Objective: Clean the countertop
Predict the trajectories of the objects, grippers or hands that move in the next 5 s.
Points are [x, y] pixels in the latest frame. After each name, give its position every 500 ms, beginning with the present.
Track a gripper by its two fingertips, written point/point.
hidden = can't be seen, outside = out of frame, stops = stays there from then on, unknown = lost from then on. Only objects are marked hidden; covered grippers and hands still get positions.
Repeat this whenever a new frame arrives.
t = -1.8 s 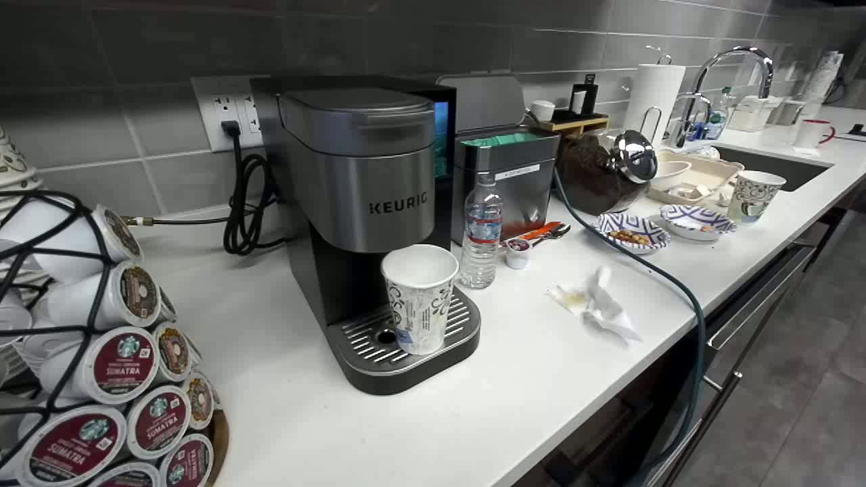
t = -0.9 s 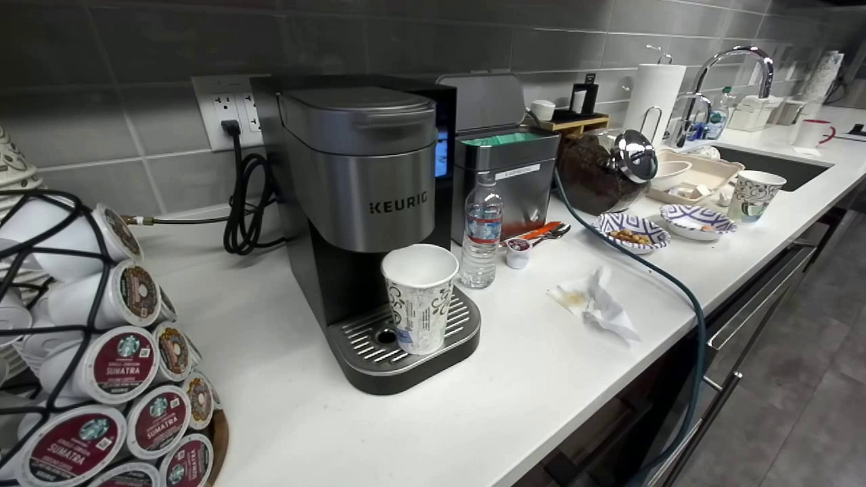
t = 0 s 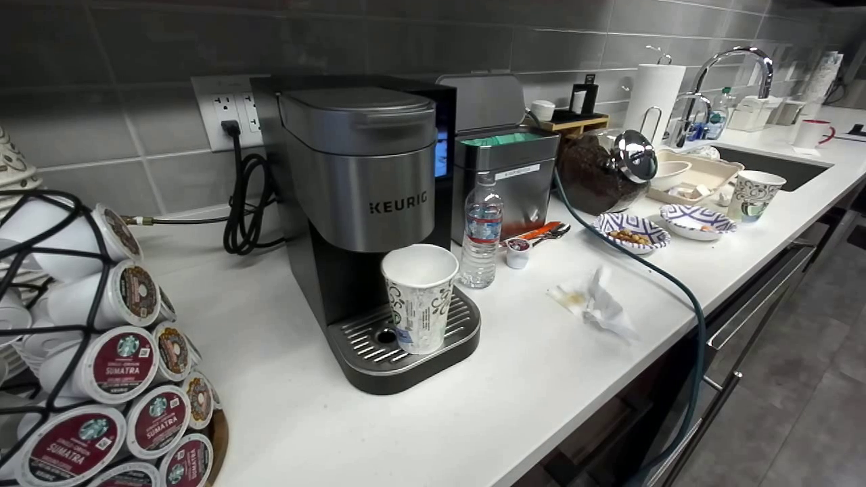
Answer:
crumpled white napkin: [595, 304] [595, 304] [595, 304] [595, 304] [595, 304] [592, 303] [586, 299] [571, 290] [555, 281] [540, 273] [532, 278]
gripper: outside/[857, 244] [817, 258]/[772, 284] [702, 237]/[676, 268] [666, 237]/[648, 267] [624, 267]/[629, 301] [597, 282]/[605, 319] [585, 288]/[593, 321] [577, 296]/[579, 306] [557, 280]/[557, 282] [539, 284]/[538, 285] [534, 289]/[533, 290]

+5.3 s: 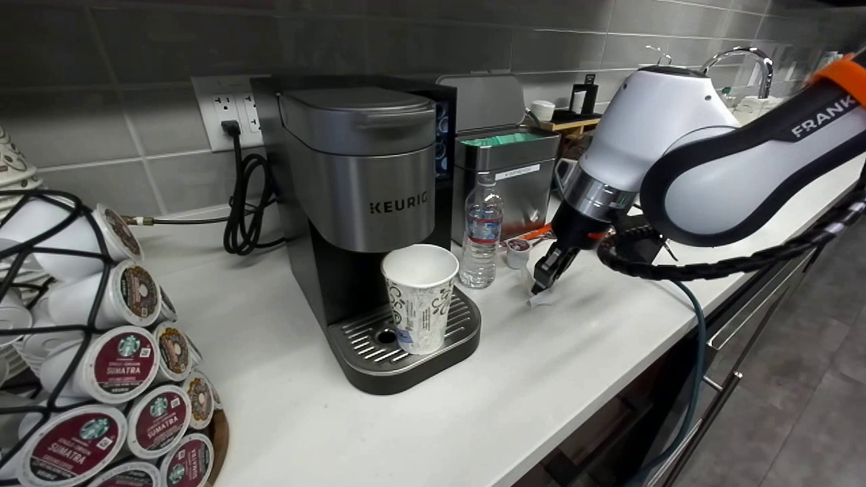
crumpled white napkin: [540, 277] [536, 277] [567, 266] [614, 268] [701, 315] [737, 338] [616, 261] [552, 294] [548, 319] [574, 306] [614, 294]
gripper: [539, 290]/[538, 292] [535, 288]/[533, 289] [566, 271]/[564, 273] [618, 272]/[615, 274] [710, 328]/[707, 330] [741, 341]/[739, 343] [610, 269]/[608, 270] [548, 301]/[545, 302] [545, 325]/[543, 326] [569, 308]/[567, 309] [619, 294]/[617, 296]

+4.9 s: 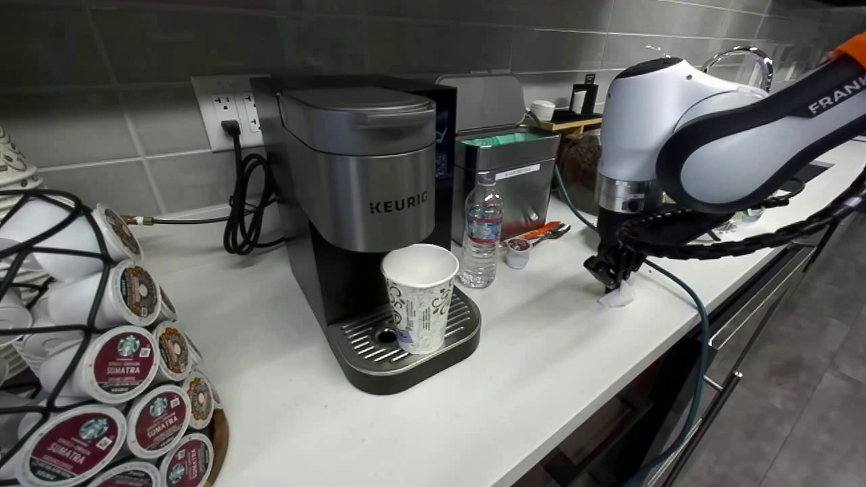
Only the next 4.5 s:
crumpled white napkin: [616, 288] [605, 329] [594, 371] [616, 334] [629, 310] [622, 308] [581, 345] [570, 328] [567, 307] [564, 289]
gripper: [614, 292]/[611, 293] [614, 339]/[612, 341] [591, 380]/[590, 383] [613, 337]/[612, 339] [650, 292]/[648, 294] [636, 300]/[633, 302] [575, 347]/[573, 349] [566, 335]/[563, 337] [578, 294]/[576, 295] [569, 273]/[558, 276]

